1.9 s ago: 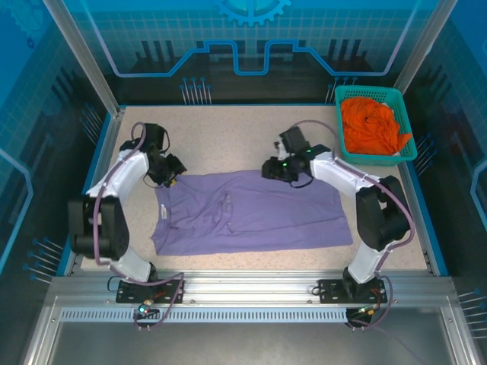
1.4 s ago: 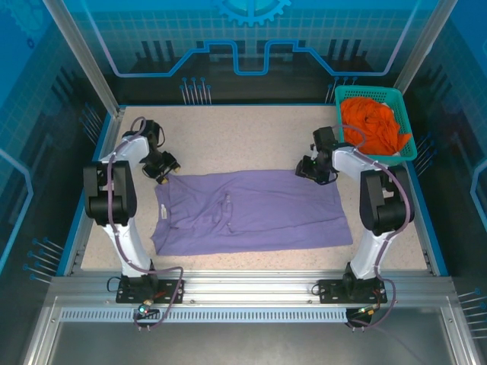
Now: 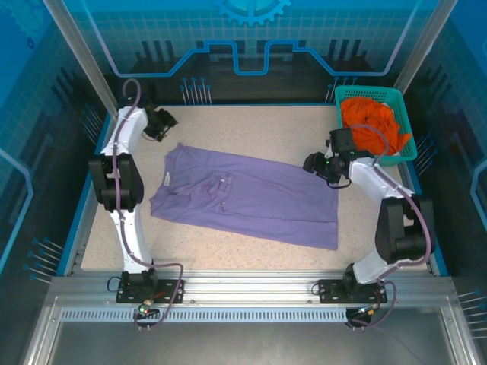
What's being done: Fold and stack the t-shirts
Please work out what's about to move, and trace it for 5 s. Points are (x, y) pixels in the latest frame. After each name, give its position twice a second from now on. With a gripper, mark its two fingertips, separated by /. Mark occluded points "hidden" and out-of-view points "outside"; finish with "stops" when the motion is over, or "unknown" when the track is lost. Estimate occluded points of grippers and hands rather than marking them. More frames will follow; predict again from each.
purple t-shirt: (248, 196) (248, 196) (240, 197) (227, 195) (224, 196) (229, 196) (238, 193) (247, 191) (252, 188) stops
robot's left gripper: (166, 136)/(173, 128) (198, 167)/(206, 162) (222, 147)/(230, 142) (221, 126)/(235, 117) (173, 171)/(180, 164) (197, 159)/(204, 153) (229, 143)/(237, 137) (218, 138)/(229, 128) (218, 143)/(223, 139) (219, 138)/(226, 132) (207, 141)/(220, 129)
robot's right gripper: (307, 168)/(319, 174) (284, 211)/(298, 214) (266, 225)/(280, 228) (212, 233)/(226, 236) (215, 238)/(231, 237) (253, 212)/(268, 214) (270, 212)/(284, 217) (271, 165)/(284, 170) (267, 144)/(273, 147) (264, 138)/(274, 145) (284, 139)/(299, 148)

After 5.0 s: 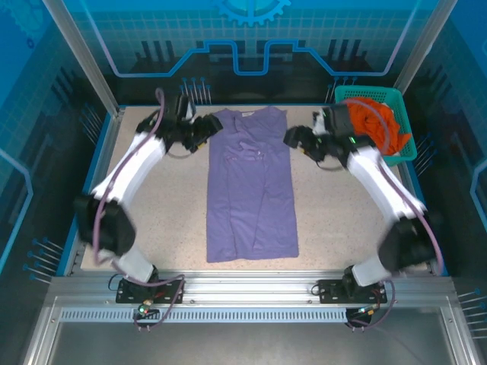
purple t-shirt: (251, 185) (251, 185) (251, 185) (251, 185) (251, 185) (252, 192) (254, 182) (254, 167) (254, 164) (253, 165) (252, 168)
robot's left gripper: (207, 142)/(220, 130) (195, 247)/(206, 241) (204, 257)/(212, 253) (206, 258)/(214, 254) (211, 255)/(212, 255) (206, 259)/(207, 259) (213, 225)/(213, 225) (216, 178)/(217, 178) (214, 167)/(216, 166) (210, 166)/(216, 161) (229, 200)/(234, 198)
robot's right gripper: (285, 141)/(300, 150) (294, 245)/(308, 249) (291, 252)/(303, 255) (292, 252)/(302, 255) (291, 248)/(293, 249) (292, 261)/(292, 261) (297, 230)/(297, 230) (293, 178)/(293, 178) (289, 170)/(296, 176) (290, 170)/(301, 178) (270, 200)/(278, 203)

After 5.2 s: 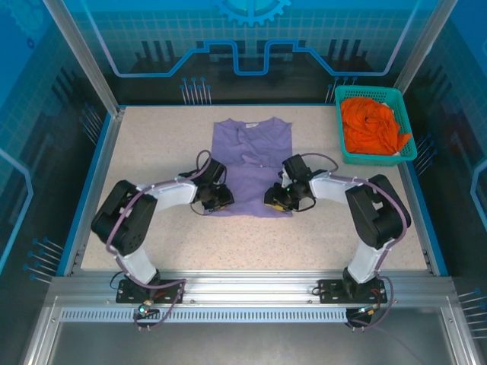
purple t-shirt: (251, 169) (250, 196) (250, 196) (253, 195) (254, 195) (254, 195) (254, 195) (253, 198) (251, 209) (252, 205) (254, 190)
robot's left gripper: (225, 206)/(230, 204) (203, 234)/(210, 231) (225, 196)/(226, 196) (212, 196)/(214, 195) (200, 203)/(211, 195) (207, 249)/(217, 243) (210, 249)/(217, 243) (214, 247)/(214, 247) (199, 257)/(199, 257) (202, 252)/(202, 252) (207, 197)/(208, 197)
robot's right gripper: (266, 204)/(274, 207) (271, 234)/(282, 237) (283, 201)/(287, 203) (287, 194)/(293, 199) (294, 197)/(307, 204) (296, 235)/(310, 240) (295, 236)/(306, 240) (299, 241)/(299, 241) (295, 264)/(295, 264) (300, 251)/(300, 251) (302, 203)/(302, 203)

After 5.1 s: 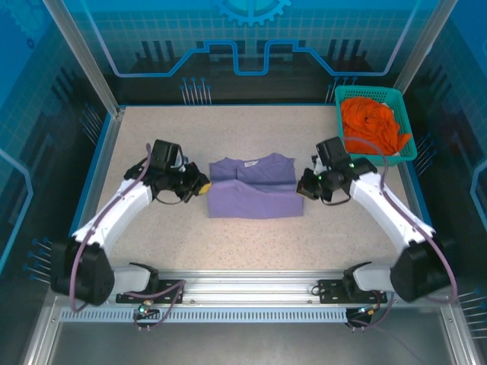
purple t-shirt: (254, 187) (252, 180) (250, 176) (250, 176) (247, 195) (246, 209) (245, 217) (244, 216) stops
robot's left gripper: (210, 186)/(210, 185) (208, 165)/(209, 163) (191, 150)/(198, 138) (232, 181)/(237, 178) (221, 212)/(226, 209) (207, 218)/(214, 215) (220, 192)/(220, 192) (206, 182)/(208, 181) (199, 181)/(210, 175) (243, 229)/(248, 227) (239, 242)/(244, 240)
robot's right gripper: (299, 192)/(299, 192) (286, 156)/(290, 160) (287, 147)/(296, 155) (267, 182)/(273, 186) (266, 211)/(273, 214) (280, 221)/(292, 225) (268, 190)/(273, 191) (281, 189)/(286, 191) (274, 203)/(284, 205) (257, 235)/(261, 235) (262, 243)/(264, 243)

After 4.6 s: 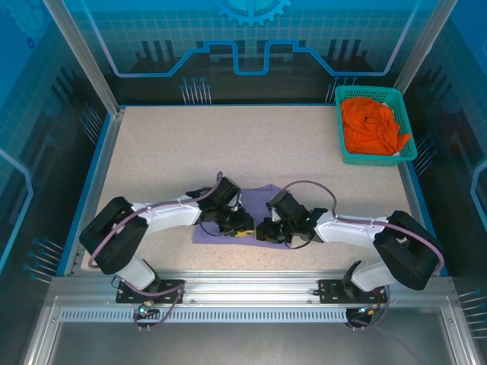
purple t-shirt: (242, 216) (240, 216) (239, 216) (238, 216) (240, 216) (237, 212) (222, 194) (211, 181) (202, 170) stops
robot's left gripper: (249, 233)/(253, 231) (231, 242)/(236, 240) (203, 239)/(209, 236) (176, 242)/(189, 234) (194, 201)/(206, 194) (202, 188)/(206, 186) (191, 160)/(192, 160) (151, 138)/(153, 137) (150, 136)/(161, 127) (193, 159)/(217, 150) (190, 175)/(214, 172)
robot's right gripper: (257, 236)/(260, 237) (263, 243)/(265, 243) (271, 241)/(277, 242) (273, 238)/(283, 241) (275, 219)/(290, 221) (276, 213)/(290, 215) stops

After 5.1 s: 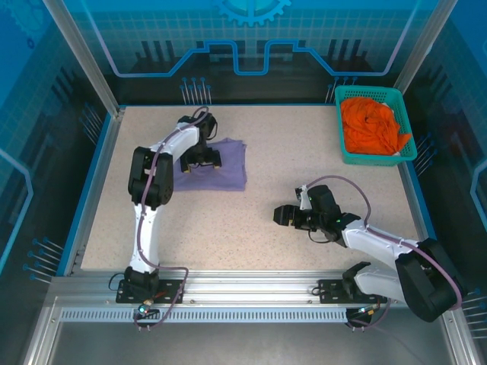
purple t-shirt: (202, 166) (180, 151) (171, 146) (171, 147) (171, 147) (170, 143) (170, 140) (170, 137) stops
robot's left gripper: (190, 171)/(212, 168) (168, 154)/(190, 151) (153, 152)/(176, 145) (154, 181)/(165, 163) (151, 180)/(161, 159) (150, 173)/(161, 154) (148, 164)/(160, 145) (140, 142)/(152, 120) (127, 151)/(142, 127) (125, 177)/(149, 163) (149, 184)/(173, 176)
robot's right gripper: (274, 215)/(287, 218) (274, 214)/(288, 217) (274, 215)/(287, 218) (274, 214)/(287, 217) (274, 214)/(287, 217) (274, 214)/(287, 217) (274, 215)/(287, 219) (276, 211)/(291, 214) (306, 175)/(332, 180) (309, 181)/(337, 176) (313, 186)/(339, 180)

